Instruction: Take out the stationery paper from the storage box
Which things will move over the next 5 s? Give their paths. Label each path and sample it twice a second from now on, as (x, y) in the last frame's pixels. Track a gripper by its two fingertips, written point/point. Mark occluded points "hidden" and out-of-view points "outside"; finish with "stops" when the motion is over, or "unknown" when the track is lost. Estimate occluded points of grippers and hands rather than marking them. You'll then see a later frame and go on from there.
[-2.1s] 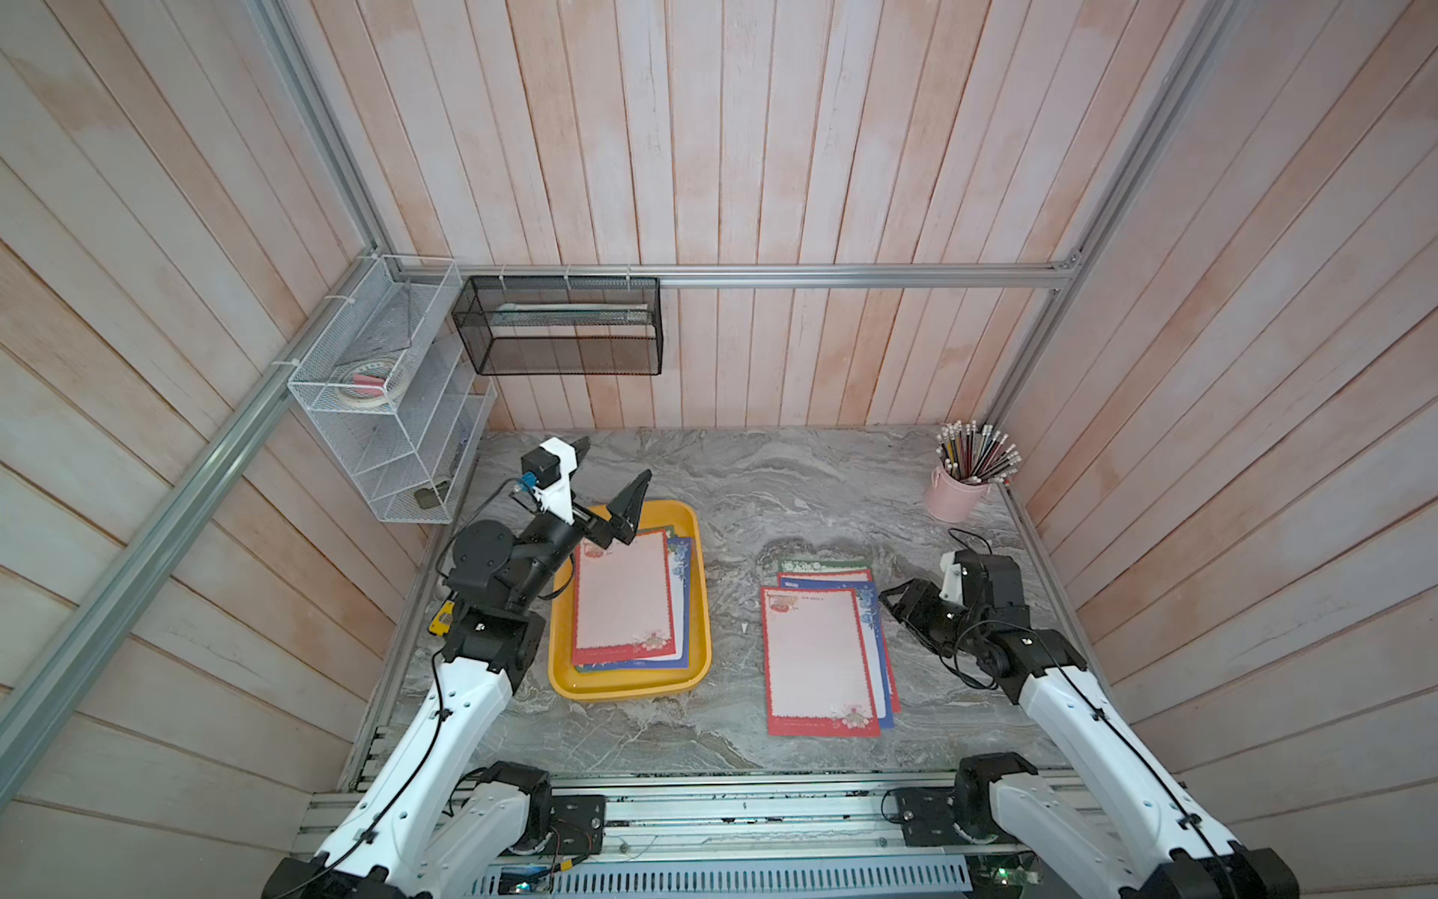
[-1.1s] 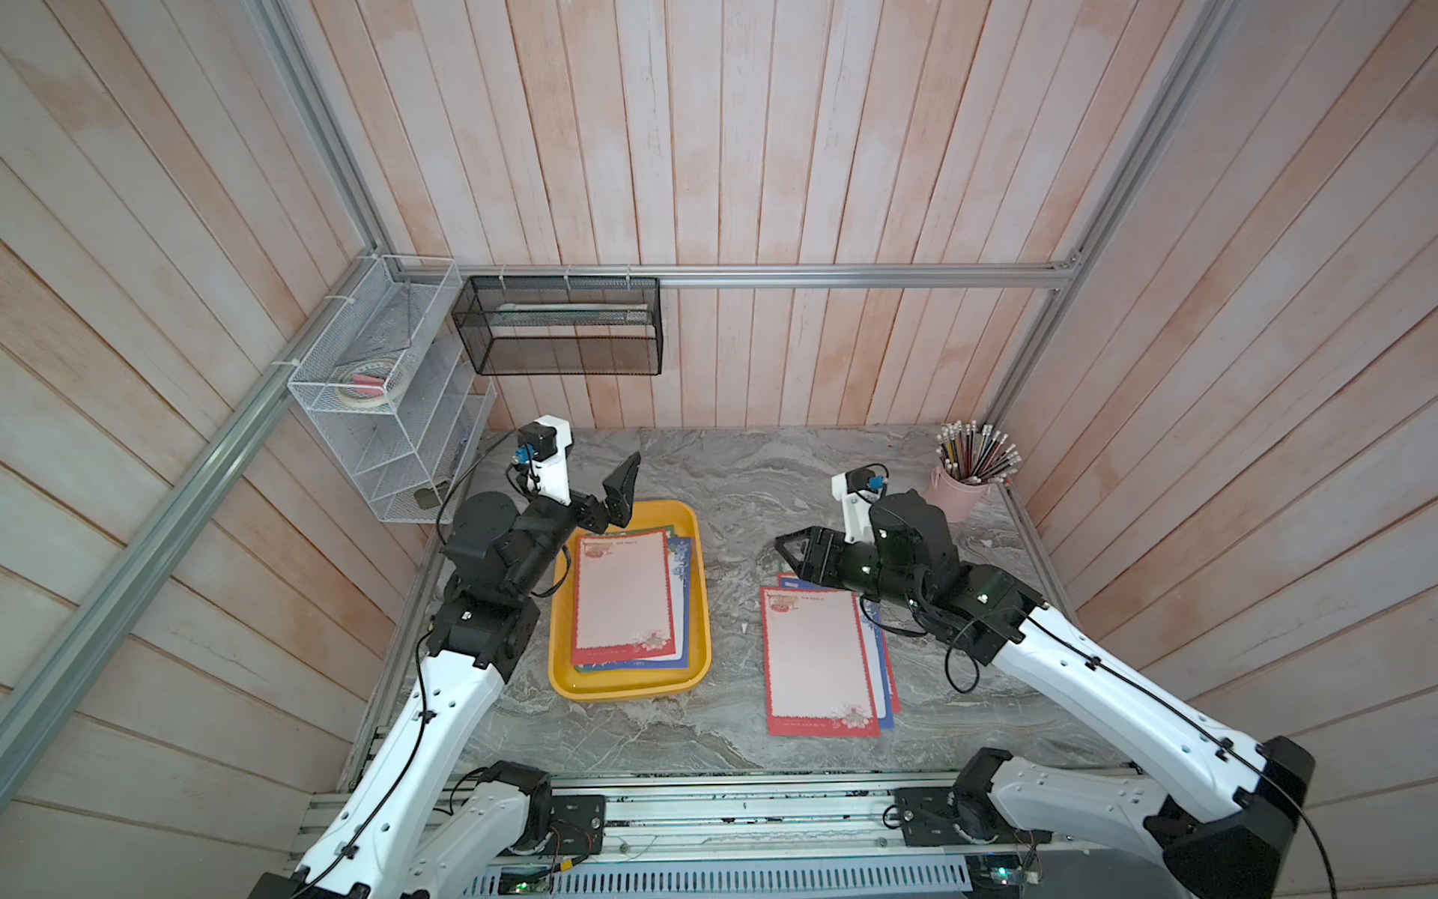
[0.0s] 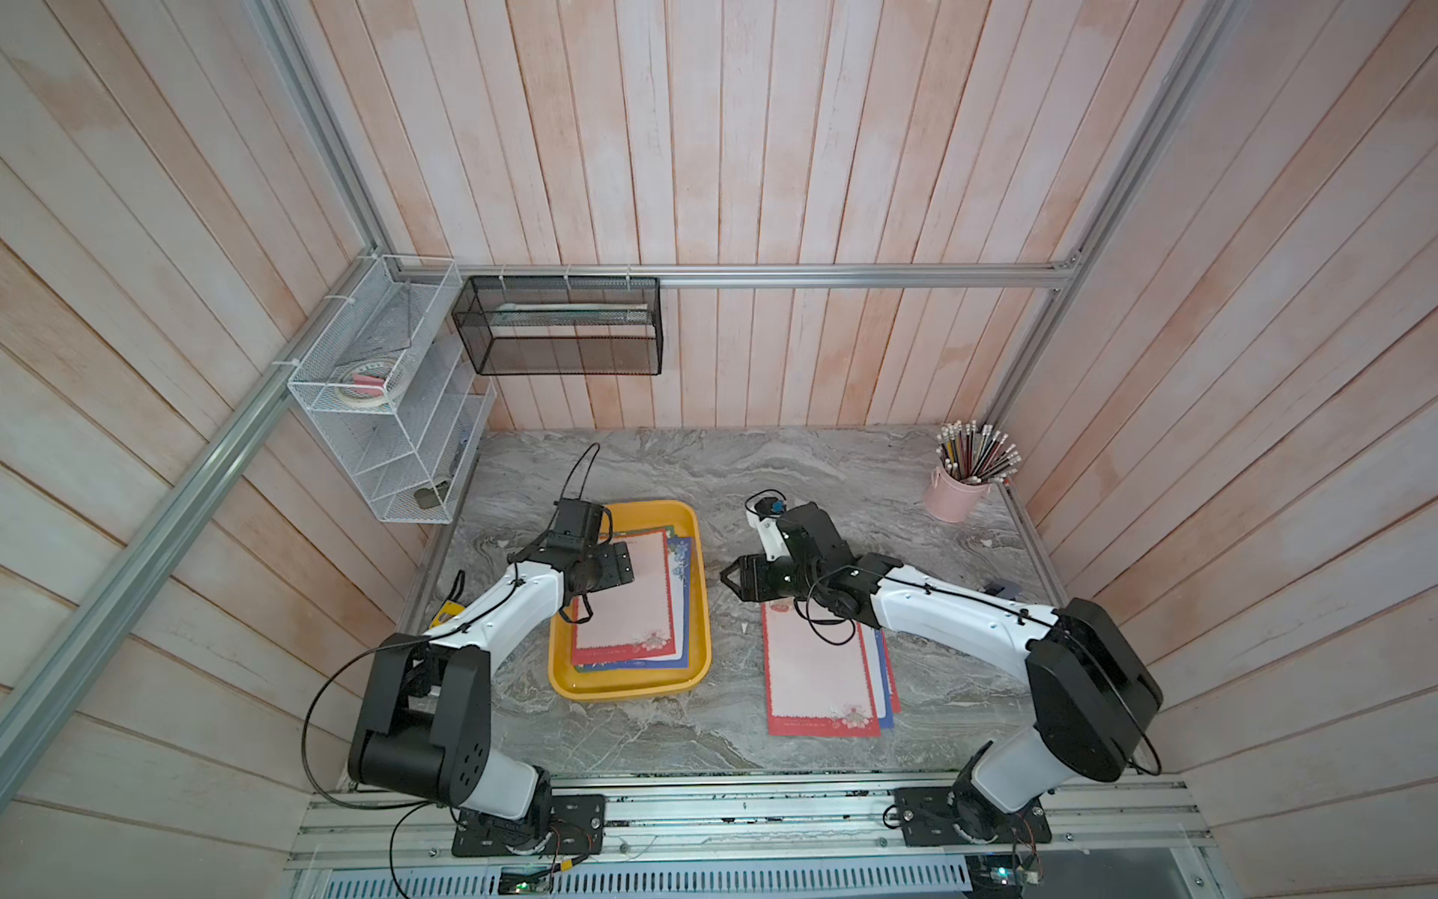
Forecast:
robot's right gripper: (722, 576)/(747, 572) (720, 581)/(743, 578) (715, 589)/(737, 586) (711, 592)/(733, 589) (712, 592)/(734, 589) (715, 592)/(737, 589) (714, 592)/(734, 591) (703, 594)/(722, 595) (692, 589)/(709, 591) (688, 587)/(693, 588) (687, 586)/(691, 587)

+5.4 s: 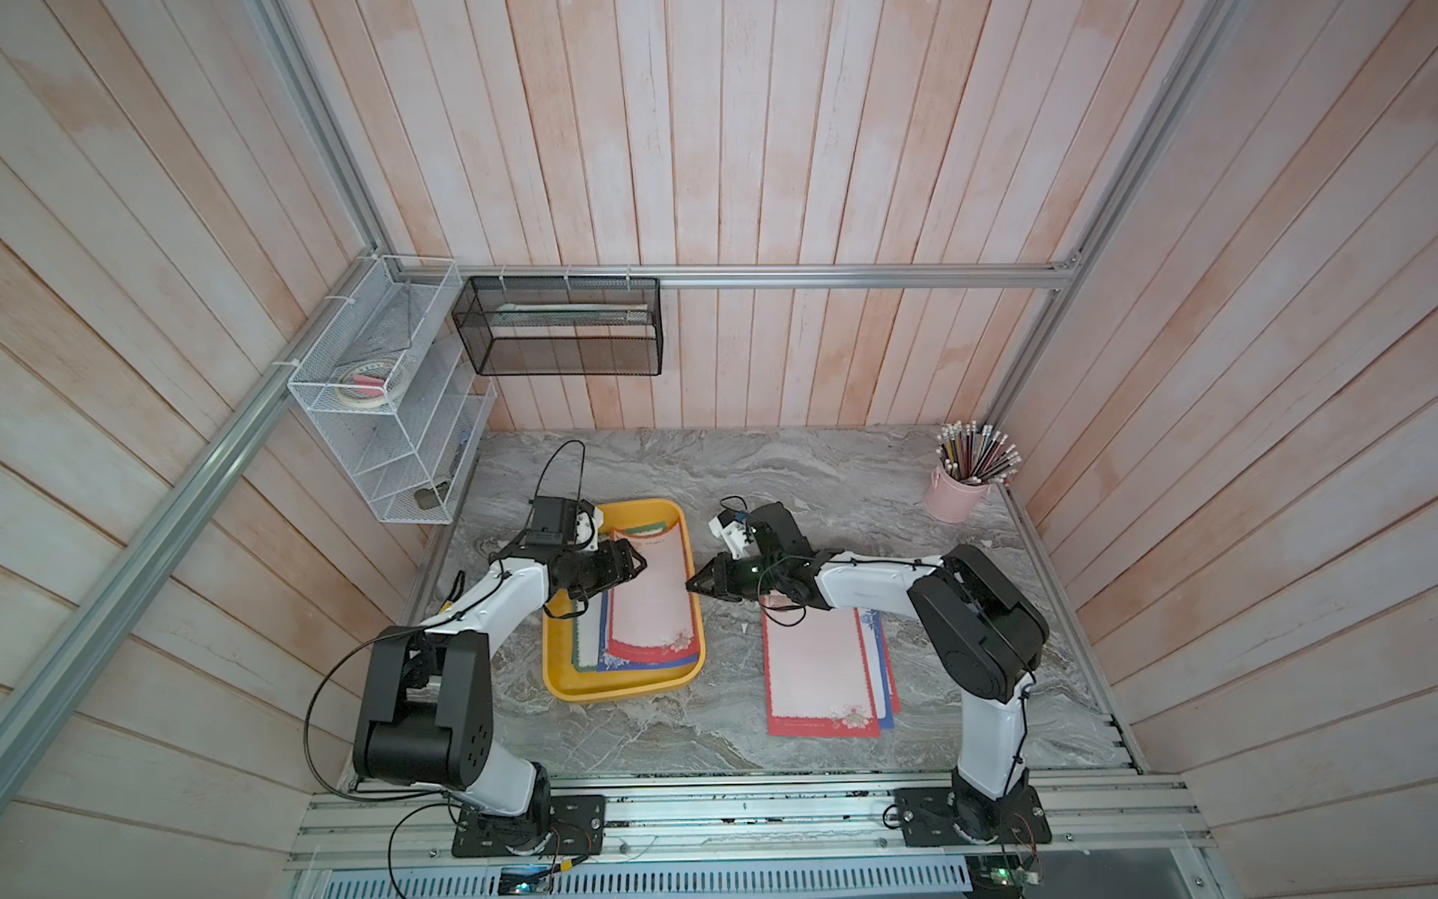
red-bordered stationery paper: (649, 593) (654, 593) (654, 596) (656, 596) (657, 595) (658, 594) (658, 595) (658, 587) (638, 499) (679, 474) (698, 509)
robot's left gripper: (614, 578)/(646, 564) (622, 582)/(651, 568) (624, 596)/(650, 581) (629, 589)/(655, 573) (631, 597)/(657, 580) (637, 591)/(661, 573) (641, 597)/(656, 586) (642, 578)/(643, 577) (623, 494)/(624, 494) (648, 502)/(649, 504) (656, 527)/(656, 528)
robot's right gripper: (687, 587)/(691, 588) (687, 587)/(691, 588) (687, 587)/(692, 589) (686, 588)/(692, 589) (686, 588)/(691, 589) (685, 588)/(691, 590) (684, 588)/(690, 590) (682, 587)/(694, 591) (688, 527)/(714, 523) (767, 558)/(789, 517) (767, 563)/(786, 515)

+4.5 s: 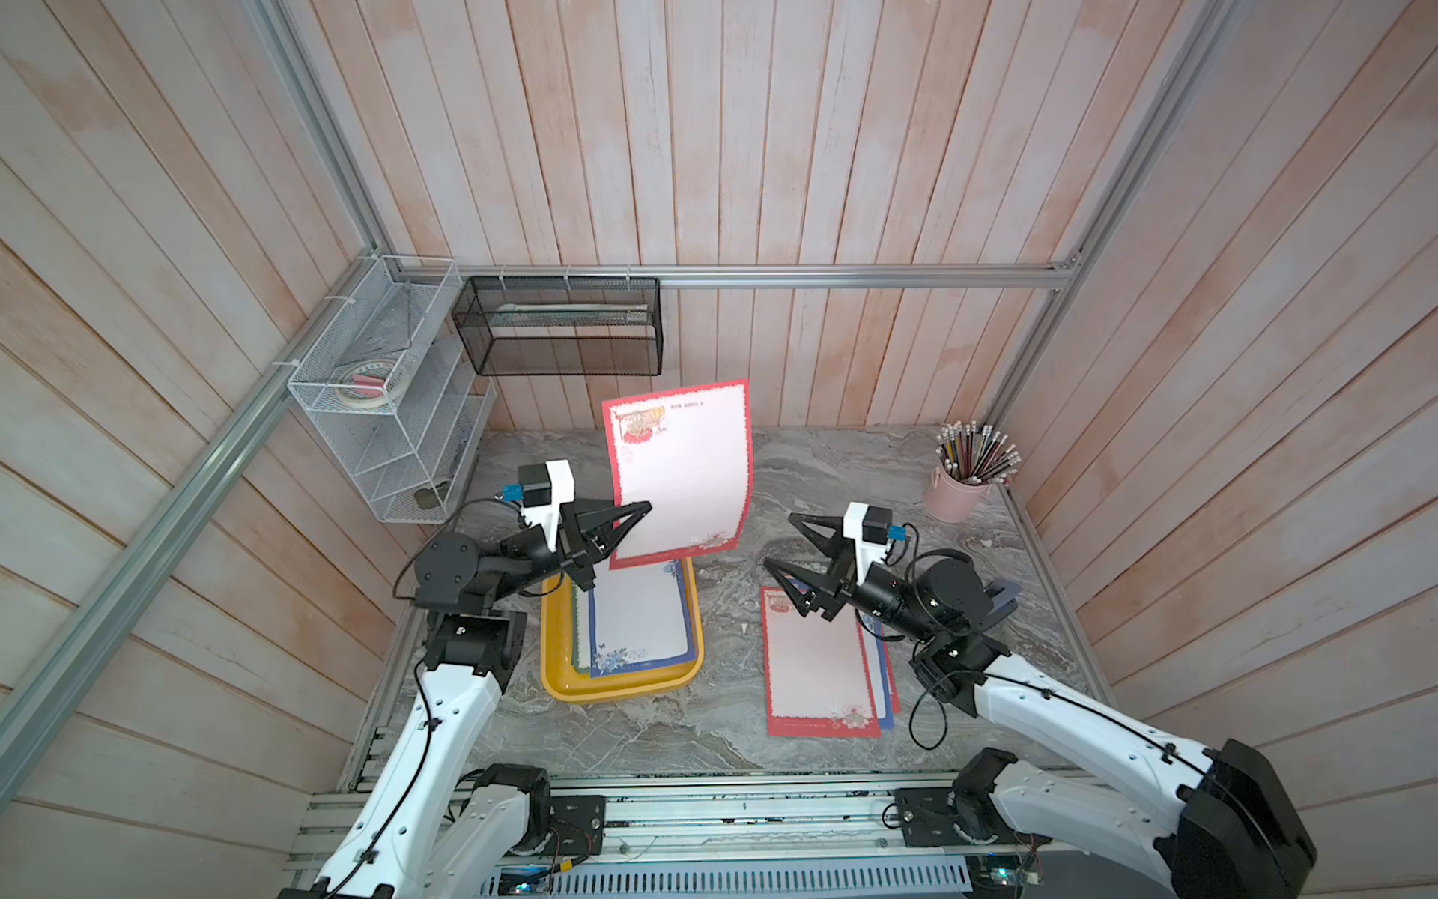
red-bordered stationery paper: (679, 474) (698, 509) (706, 517) (712, 523) (731, 528) (788, 547) (835, 595) (845, 634) (846, 650) (850, 657) (851, 662)
robot's left gripper: (648, 502)/(649, 503) (656, 527)/(656, 528) (659, 521)/(659, 522) (663, 528)/(663, 530) (654, 497)/(668, 560) (651, 493)/(683, 558) (679, 514)/(703, 579) (686, 516)/(710, 582) stops
robot's right gripper: (767, 558)/(789, 517) (767, 563)/(786, 515) (734, 549)/(738, 520) (733, 531)/(733, 530) (744, 538)/(744, 538) (802, 553)/(802, 553) (856, 594)/(856, 594) (859, 631)/(860, 631) (863, 638)/(865, 639) (870, 640)/(885, 651) (910, 588)/(941, 607)

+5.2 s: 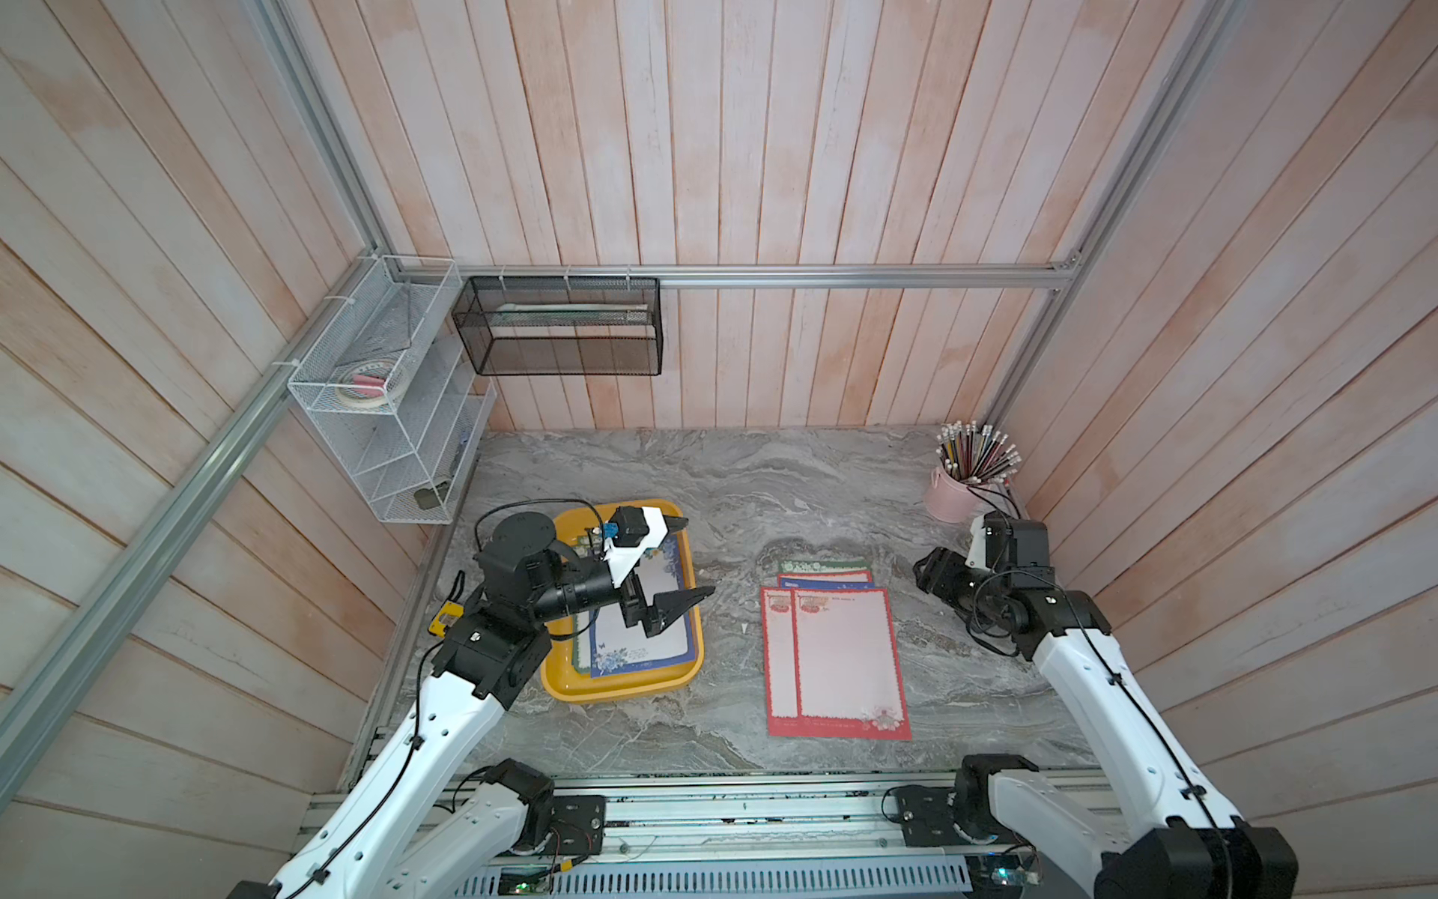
robot's left gripper: (688, 524)/(713, 588) (677, 513)/(707, 576) (623, 484)/(676, 534) (540, 465)/(615, 484) (554, 470)/(618, 470) (574, 545)/(622, 535) (578, 561)/(626, 551) (577, 569)/(626, 558) (578, 582)/(628, 570) stops
robot's right gripper: (918, 567)/(950, 586) (872, 522)/(902, 530) (779, 508)/(803, 502) (718, 528)/(739, 515) (710, 529)/(726, 523) (707, 552)/(721, 550) (688, 576)/(706, 574) stops

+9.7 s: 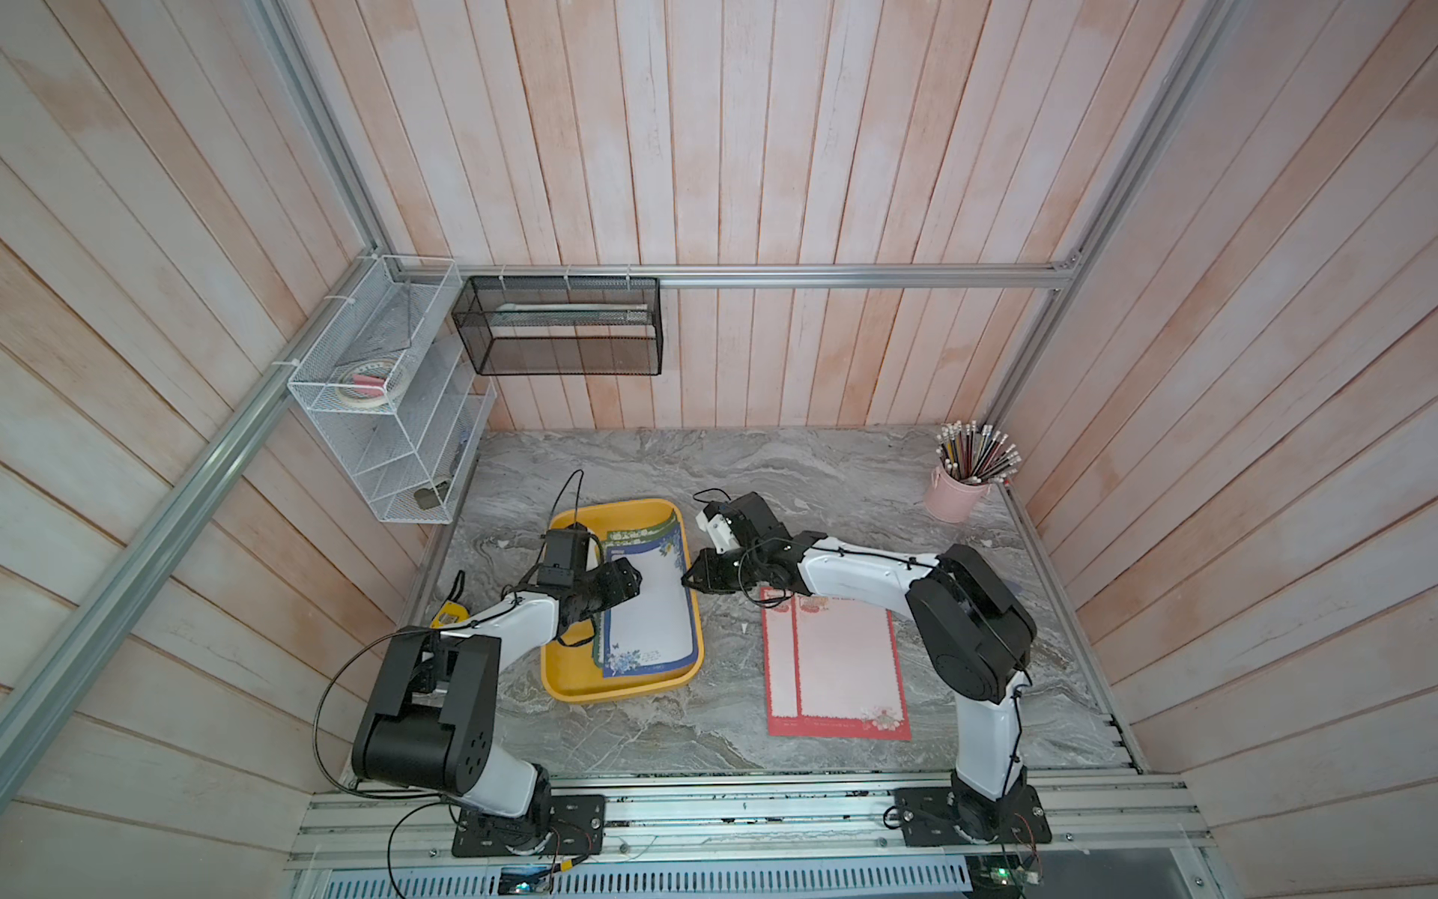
blue-bordered stationery paper: (645, 607) (649, 600) (649, 600) (651, 598) (653, 561) (634, 483) (675, 529) (677, 539) (678, 539) (714, 548) (788, 597)
robot's left gripper: (606, 594)/(641, 577) (613, 593)/(644, 575) (628, 598)/(650, 583) (635, 593)/(641, 589) (629, 549)/(630, 549) (627, 477)/(628, 478) (638, 531)/(638, 533) (638, 545)/(638, 546) (641, 541)/(641, 543) (629, 517)/(646, 565) (622, 512)/(644, 559)
robot's right gripper: (682, 582)/(688, 582) (681, 581)/(686, 582) (680, 581)/(686, 581) (674, 581)/(691, 582) (676, 562)/(704, 561) (736, 517)/(763, 498) (770, 572)/(789, 523) (724, 559)/(730, 521) (703, 553)/(703, 541) (720, 553)/(720, 552) (808, 580)/(808, 580)

